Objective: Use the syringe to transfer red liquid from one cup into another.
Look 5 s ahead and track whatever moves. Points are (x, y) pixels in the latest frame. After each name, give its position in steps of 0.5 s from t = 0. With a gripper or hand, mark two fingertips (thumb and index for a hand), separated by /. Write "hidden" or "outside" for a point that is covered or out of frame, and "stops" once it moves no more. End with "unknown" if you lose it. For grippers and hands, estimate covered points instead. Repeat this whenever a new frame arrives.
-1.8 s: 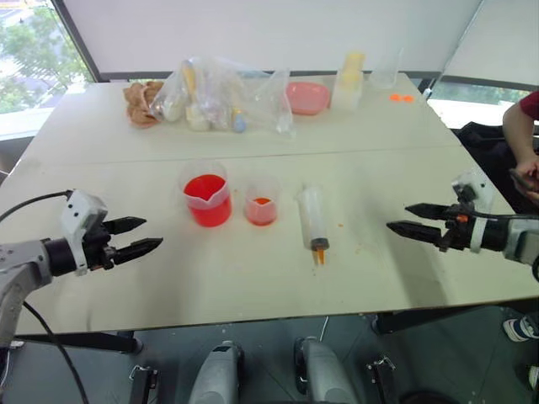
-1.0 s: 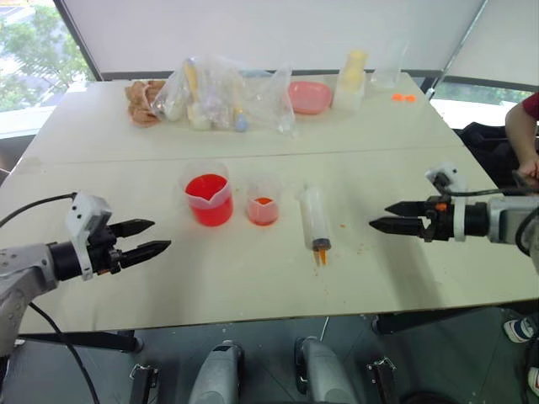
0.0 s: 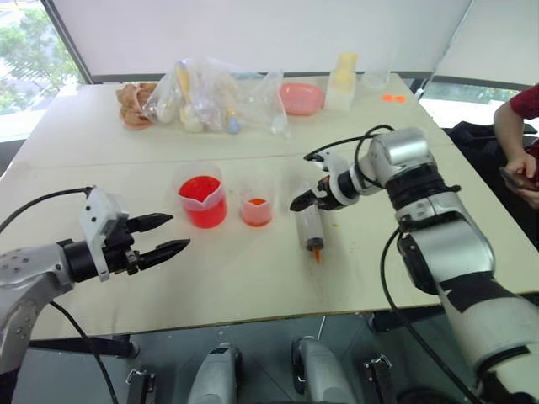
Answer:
clear syringe with orange tip: (310, 220) (313, 218) (305, 82) (175, 57) (181, 142) (182, 146) (185, 148) (189, 148) (192, 146) (191, 144) (179, 146)
left gripper: (174, 216)/(191, 241) (177, 215)/(195, 238) (138, 184)/(157, 201) (98, 161)/(123, 177) (101, 101)/(126, 125) (129, 90)/(155, 117) (150, 86)/(171, 111) (167, 93)/(175, 110) (180, 97)/(179, 107) (177, 88)/(175, 101) (133, 65)/(156, 100)
right gripper: (295, 200)/(290, 209) (302, 199)/(295, 208) (292, 59)/(284, 63) (187, 24)/(146, 32) (185, 120)/(157, 136) (185, 124)/(159, 140) (188, 126)/(164, 143) (193, 128)/(169, 143) (198, 128)/(173, 141) (198, 128)/(173, 142) (184, 129)/(160, 146)
human hand on the right: (527, 189)/(510, 185) (523, 184)/(501, 187) (528, 181)/(510, 182) (531, 187)/(511, 183) (531, 181)/(508, 181) (532, 184)/(509, 182) (534, 185)/(511, 184) (534, 182)/(512, 184) (534, 180)/(512, 184) (532, 186)/(511, 184) (531, 188)/(510, 184)

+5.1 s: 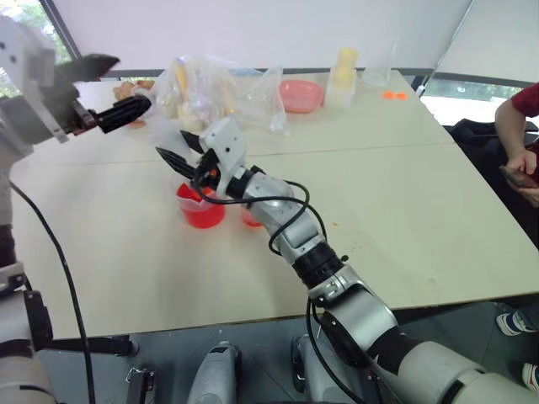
clear syringe with orange tip: (175, 146) (217, 88) (267, 110) (267, 119) (263, 126) (264, 130) (265, 131) (261, 133) (256, 135) (279, 128) (327, 126)
left gripper: (120, 59)/(151, 101) (115, 110)/(146, 133) (166, 106)/(193, 128) (209, 43)/(239, 76) (237, 30)/(266, 67) (248, 42)/(268, 70) (260, 60)/(264, 72) (259, 67)/(261, 77) (255, 72)/(259, 82) (242, 91)/(255, 114) (218, 151)/(231, 177)
right gripper: (179, 130)/(155, 147) (229, 75)/(198, 76) (280, 96)/(252, 97) (281, 106)/(252, 107) (277, 113)/(248, 114) (276, 116)/(249, 119) (276, 117)/(249, 120) (273, 116)/(245, 120) (269, 115)/(240, 119) (288, 104)/(264, 108) (325, 99)/(314, 104)

